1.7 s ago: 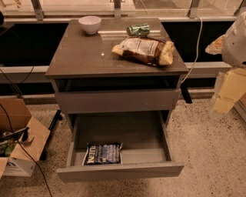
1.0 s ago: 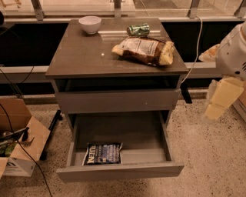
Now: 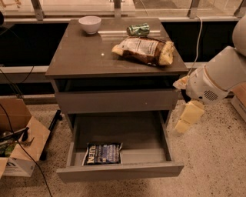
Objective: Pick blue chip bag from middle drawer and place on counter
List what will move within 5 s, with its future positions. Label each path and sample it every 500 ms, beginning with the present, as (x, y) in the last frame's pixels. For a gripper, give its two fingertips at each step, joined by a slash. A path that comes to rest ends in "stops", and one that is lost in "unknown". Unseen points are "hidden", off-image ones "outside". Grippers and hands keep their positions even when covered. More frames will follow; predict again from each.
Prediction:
robot gripper: (174, 85)/(176, 134) (157, 96)/(156, 143) (148, 103)/(145, 147) (142, 108)/(137, 148) (137, 112)/(130, 147) (136, 116)/(126, 146) (132, 117)/(122, 146) (125, 117)/(114, 145) (119, 120)/(108, 146) (114, 126)/(102, 149) (109, 135)/(98, 155)

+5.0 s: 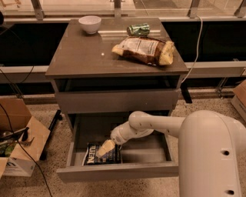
blue chip bag: (103, 154) (103, 154) (102, 154) (102, 154) (103, 154) (106, 146) (110, 132) (121, 104) (129, 86) (126, 77) (118, 57)
robot gripper: (109, 135)/(98, 155) (109, 139)/(98, 159) (107, 145)/(100, 159) (106, 150)/(103, 156) (108, 149)/(106, 154) (112, 142)/(111, 147) (120, 128)/(117, 135) (135, 100)/(131, 109) (145, 82)/(140, 92) (141, 73)/(136, 83) (133, 53)/(127, 63)

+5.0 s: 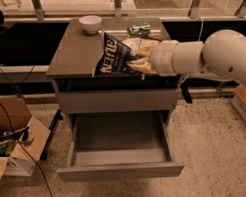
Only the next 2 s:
blue chip bag: (118, 57) (108, 50) (98, 44) stops
robot gripper: (133, 53)/(127, 63) (120, 45)/(116, 55) (106, 37)/(104, 47) stops

